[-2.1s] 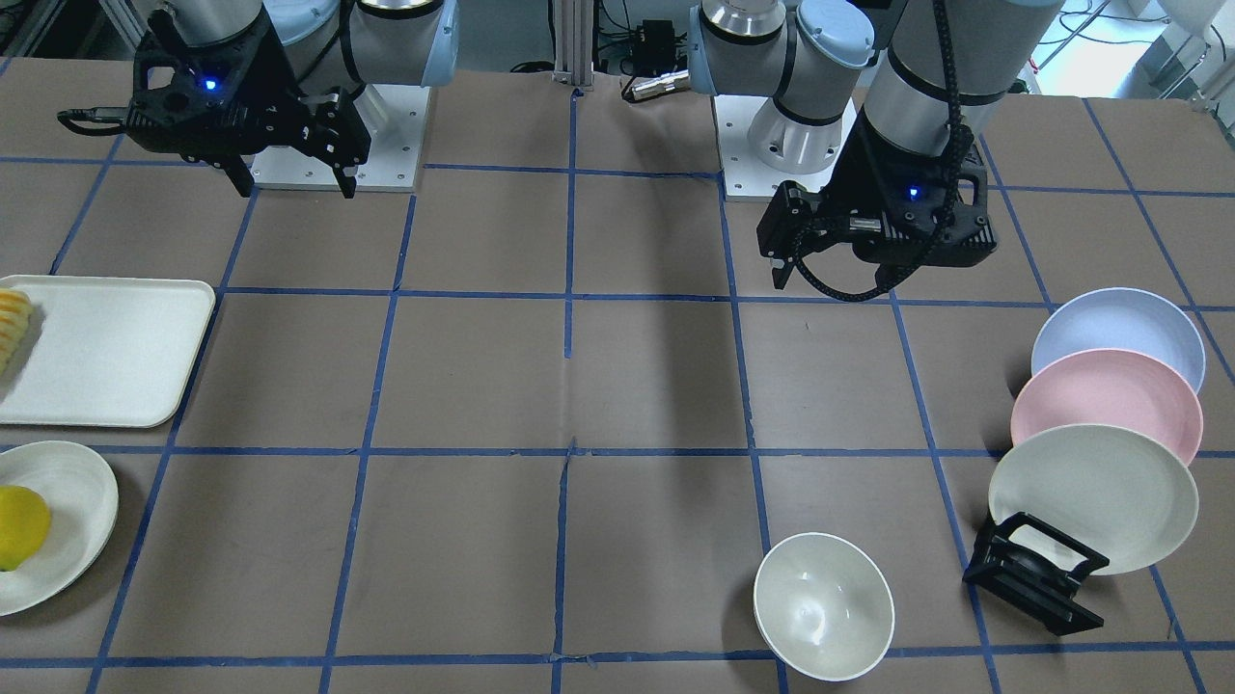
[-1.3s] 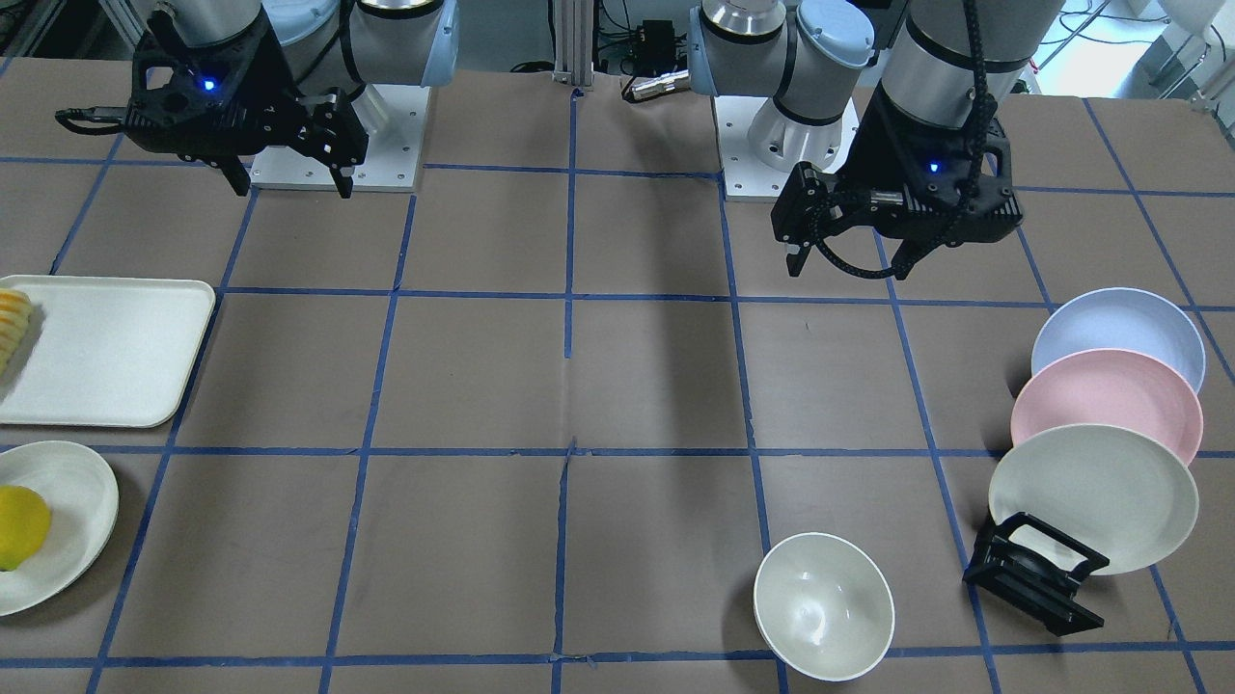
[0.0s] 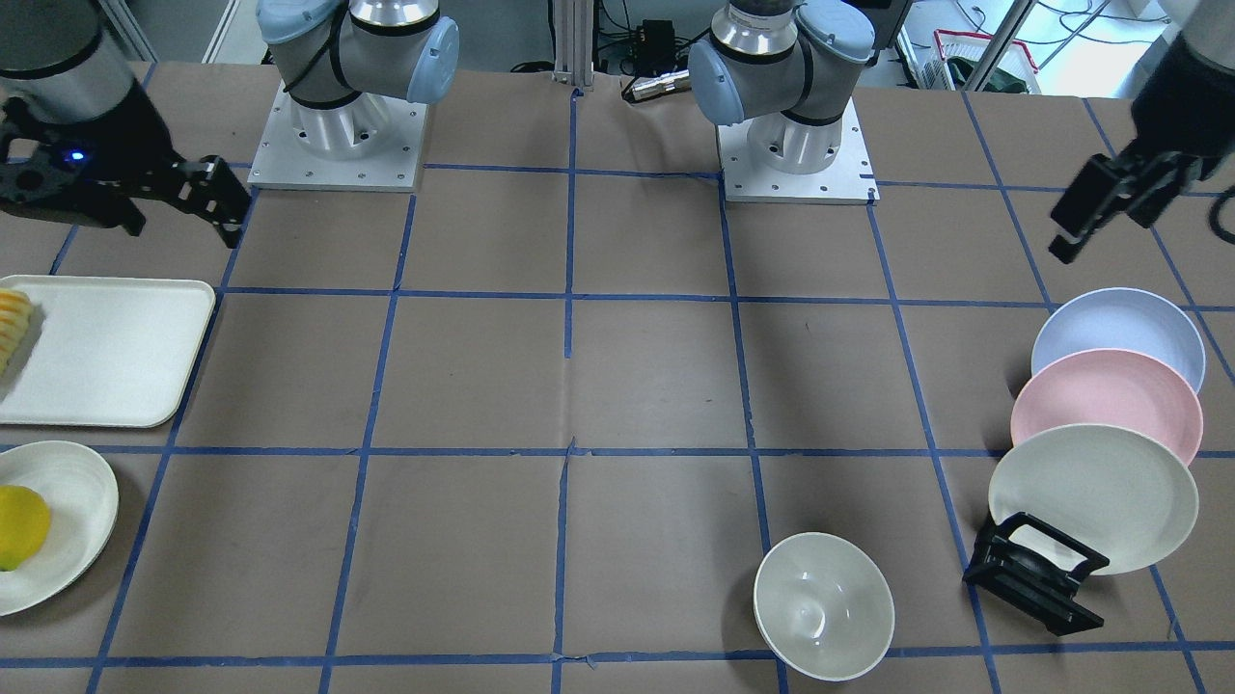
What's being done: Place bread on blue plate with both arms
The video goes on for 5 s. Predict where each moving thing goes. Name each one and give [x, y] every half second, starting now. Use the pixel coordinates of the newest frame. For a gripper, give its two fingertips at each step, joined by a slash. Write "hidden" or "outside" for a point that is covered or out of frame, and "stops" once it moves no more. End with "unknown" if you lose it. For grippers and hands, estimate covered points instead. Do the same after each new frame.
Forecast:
blue plate: [1117, 345] [1117, 345] [1117, 345] [1117, 345] [1117, 345] [1120, 344] [1137, 336] [1161, 325] [1151, 303] [1129, 277] [1066, 272]
ridged yellow bread: [4, 330] [4, 330] [4, 330] [4, 330] [4, 330] [4, 330] [2, 315] [1, 293] [53, 283] [126, 277] [198, 270]
robot's left gripper: [1135, 225]/[1063, 258] [1231, 233]/[1198, 281] [1210, 256]/[1188, 305] [1194, 279]/[1173, 326] [1179, 280]/[1160, 322] [1162, 288]/[1153, 310] [1163, 297]/[1163, 298] [1196, 272]/[1196, 272] outside [1226, 144]/[1226, 144] [1137, 220]/[1137, 220]
robot's right gripper: [232, 242]/[142, 230] [68, 255]/outside outside outside outside [11, 347]/outside [5, 340]/outside outside outside [99, 282]/[89, 281] [210, 272]/[201, 271]

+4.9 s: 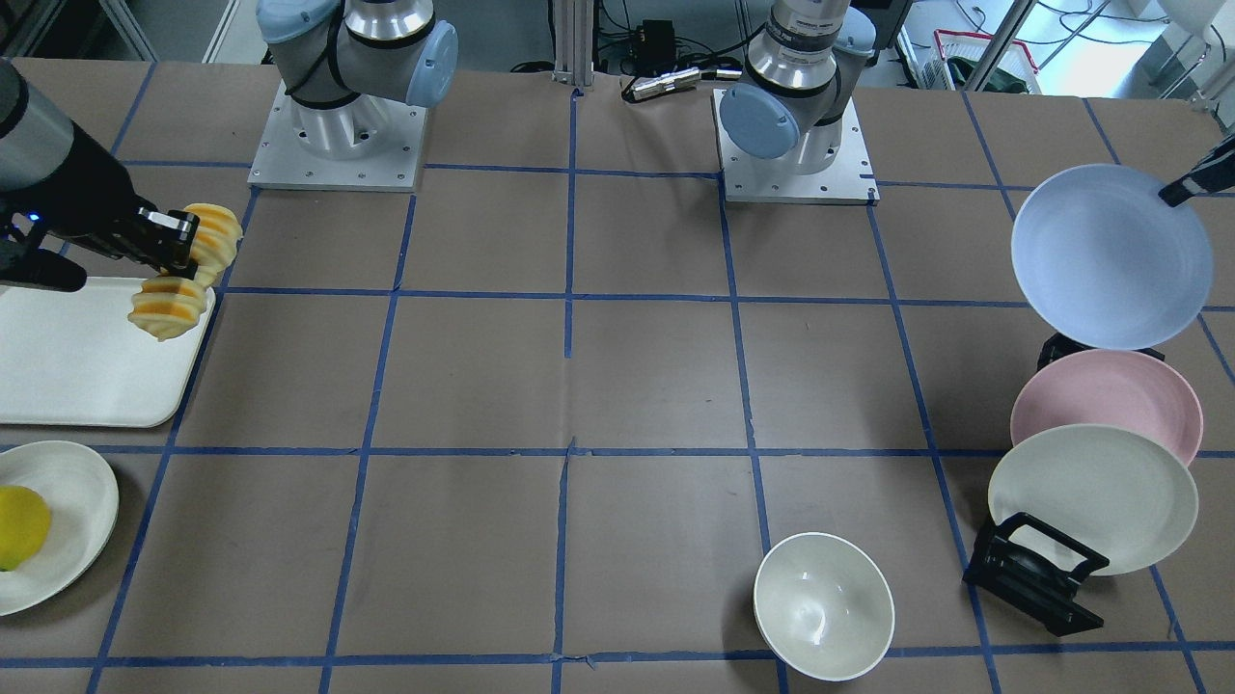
blue plate: [1111, 256] [883, 333] [742, 379] [660, 402] [584, 425] [577, 438] stops
ridged yellow bread: [185, 272] [250, 264] [285, 267] [299, 279] [318, 294] [385, 352] [445, 396] [495, 416] [545, 437] [568, 445] [572, 445]
robot's left gripper: [1162, 200]/[1162, 200] [969, 299]/[969, 299] [773, 381]/[773, 381] [694, 408]/[694, 408] [660, 420]/[660, 420] [649, 439]/[647, 439] [681, 451]/[635, 443] [777, 408]/[702, 406] [820, 324]/[732, 319] [833, 291]/[746, 287] [853, 296]/[763, 293]
robot's right gripper: [192, 275]/[183, 274] [272, 264]/[263, 263] [285, 260]/[276, 259] [297, 262]/[288, 261] [325, 293]/[316, 292] [397, 356]/[388, 355] [459, 397]/[451, 395] [522, 422]/[514, 421] [559, 428]/[552, 427] [579, 435]/[572, 434] [604, 443]/[561, 439]

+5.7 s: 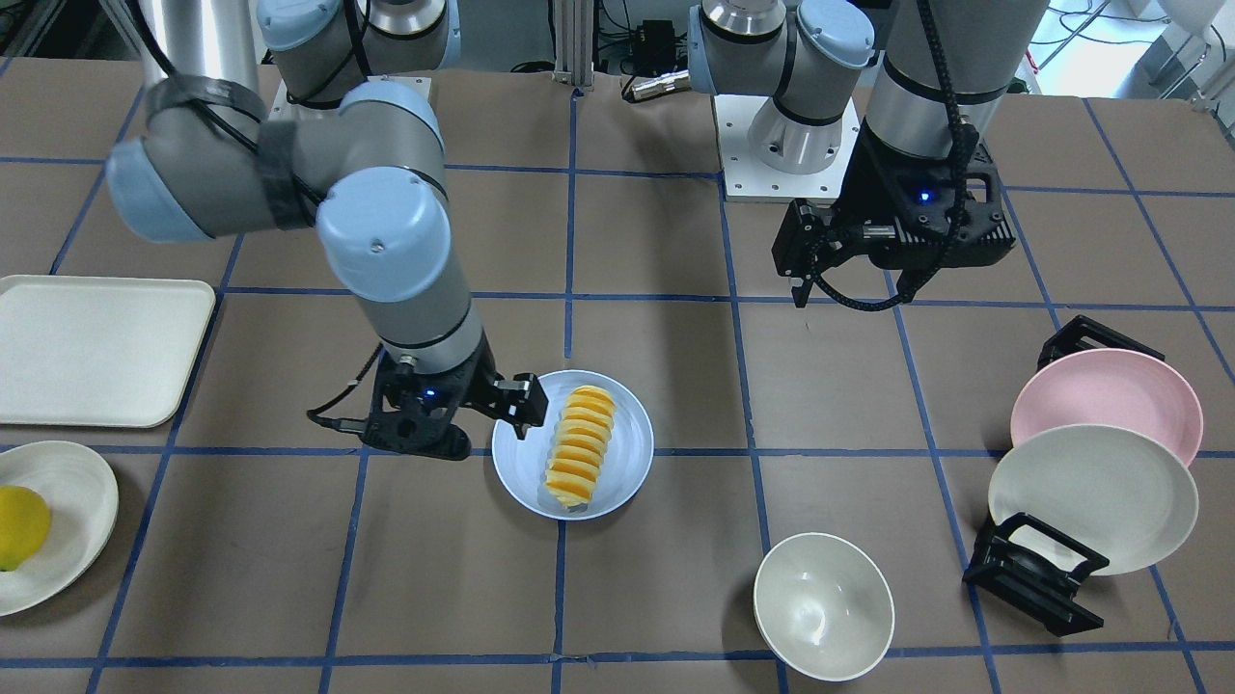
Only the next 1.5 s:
robot's right gripper: [521, 429]/[443, 418] [378, 320]/[289, 311] [342, 210]/[248, 202] [344, 209]/[252, 201]

